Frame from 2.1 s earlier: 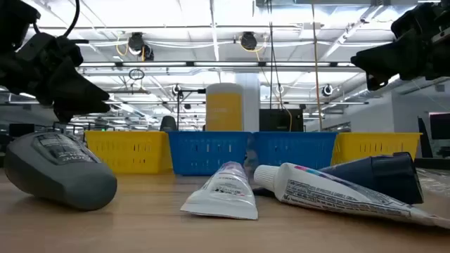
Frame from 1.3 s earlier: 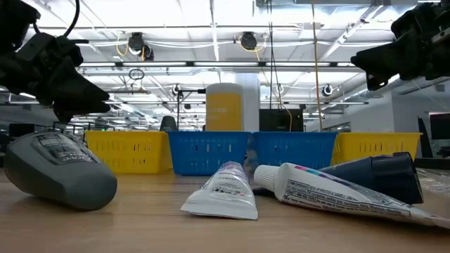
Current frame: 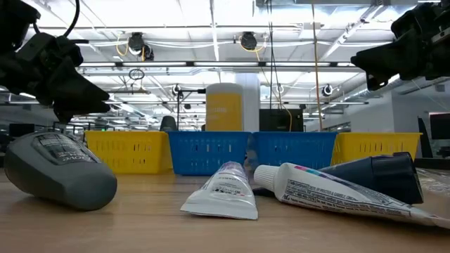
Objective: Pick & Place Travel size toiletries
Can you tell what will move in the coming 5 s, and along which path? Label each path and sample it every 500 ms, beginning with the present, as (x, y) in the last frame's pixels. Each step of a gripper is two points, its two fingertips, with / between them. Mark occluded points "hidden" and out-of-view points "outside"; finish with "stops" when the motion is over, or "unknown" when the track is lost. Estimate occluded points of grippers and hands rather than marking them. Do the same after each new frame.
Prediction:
robot's left gripper: (112, 107)/(109, 96) (112, 107)/(109, 96) (112, 107)/(109, 96) (114, 107)/(112, 96) (121, 84)/(118, 71) (122, 81)/(122, 69) stops
robot's right gripper: (358, 67)/(354, 71) (358, 67)/(354, 71) (358, 67)/(354, 71) (357, 61)/(353, 64) (343, 71)/(342, 74) (333, 105)/(334, 107) (330, 131)/(337, 136) (327, 141)/(337, 148) (322, 151)/(332, 159) (317, 148)/(319, 149) (311, 136)/(311, 136)

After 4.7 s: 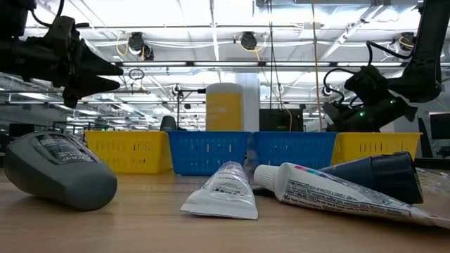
plastic-wrapped black compact brush: hidden (300, 134) (286, 100) (273, 66) (275, 39) (282, 30) (283, 30) (281, 30) (279, 30) (261, 43) (233, 66)
robot's left gripper: (123, 83)/(124, 71) (123, 82)/(124, 69) (125, 58)/(123, 41) (139, 37)/(134, 19) (206, 7)/outside (257, 6)/outside (265, 14)/(264, 2) (272, 23)/(271, 10) (276, 29)/(275, 19) (273, 33)/(273, 33) (226, 71)/(227, 70)
robot's right gripper: (318, 148)/(318, 148) (307, 120)/(307, 120) (295, 68)/(295, 68) (279, 28)/(279, 28) outside outside outside outside outside outside (285, 16)/(283, 23)

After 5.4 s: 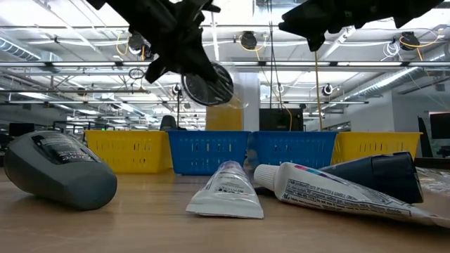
robot's left gripper: (216, 81)/(217, 80) (211, 107)/(215, 104) (212, 105)/(220, 100) (221, 98)/(228, 92) (234, 84)/(240, 78) stops
robot's right gripper: (285, 17)/(283, 24) (285, 17)/(283, 25) (285, 18)/(283, 26) (289, 54)/(290, 59) (301, 112)/(305, 114) (311, 145)/(320, 147) (310, 155)/(321, 157) (309, 156)/(320, 159) (313, 159)/(324, 163) (321, 164)/(322, 164) (315, 146)/(315, 146)

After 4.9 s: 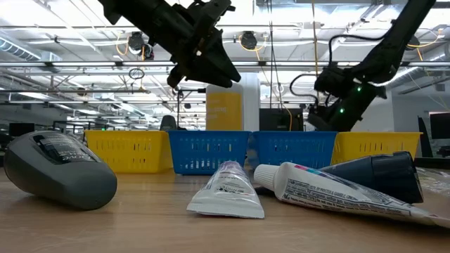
plastic-wrapped black compact brush: hidden (292, 105) (289, 83) (286, 56) (283, 47) (273, 45) (268, 50) (256, 69) (225, 95) (210, 98) (209, 112)
robot's left gripper: (234, 84)/(240, 78) (240, 76)/(245, 69) (246, 63)/(252, 56) (257, 42)/(262, 33) (258, 40)/(262, 30) (258, 40)/(262, 31) (259, 38)/(260, 37) (254, 57)/(254, 57) (220, 76)/(220, 75) (209, 86)/(209, 85) (207, 104)/(207, 103)
robot's right gripper: (318, 155)/(318, 155) (304, 105)/(304, 105) (295, 59)/(295, 59) (293, 43)/(293, 43) (292, 37)/(292, 37) (282, 33)/(282, 33) (281, 32)/(281, 32) (282, 36)/(283, 41) (289, 47)/(291, 51) (292, 55)/(294, 59) (292, 55)/(294, 60)

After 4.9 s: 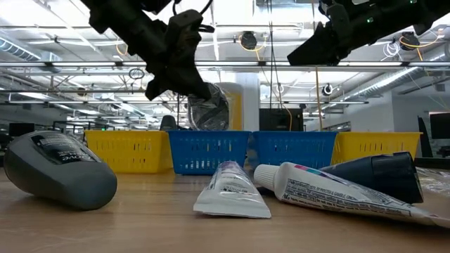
plastic-wrapped black compact brush: (208, 111) (210, 116) (212, 120) (203, 126) (193, 131) (185, 136) stops
robot's left gripper: (208, 98)/(209, 97) (208, 111)/(209, 110) (211, 108)/(212, 107) (213, 124)/(214, 122) (212, 120)/(220, 107) (211, 86)/(218, 71) stops
robot's right gripper: (292, 55)/(294, 60) (292, 55)/(294, 60) (292, 55)/(294, 60) (292, 56)/(294, 60) (292, 56)/(294, 61) (296, 57)/(296, 64) (381, 37)/(359, 55) outside/(443, 96) outside outside outside

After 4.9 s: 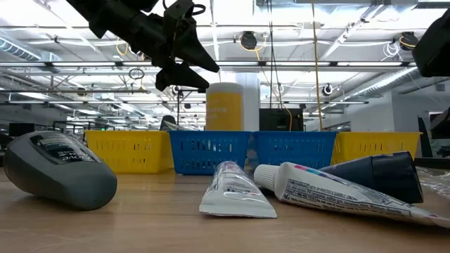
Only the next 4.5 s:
plastic-wrapped black compact brush: (436, 174) (438, 173) (435, 143) (367, 105) (305, 61) (281, 44) (265, 33) (249, 23) (242, 26) (240, 36)
robot's left gripper: (211, 85)/(218, 69) (211, 85)/(218, 69) (211, 85)/(218, 69) (213, 82)/(220, 65) (228, 48)/(232, 25) (234, 24)/outside (233, 25)/(239, 7) (232, 42)/(243, 30) (235, 31)/(241, 23) (238, 34)/(238, 33)
robot's right gripper: outside outside outside (394, 42)/(394, 42) (320, 14)/(320, 14) outside outside outside outside (258, 3)/(258, 3)

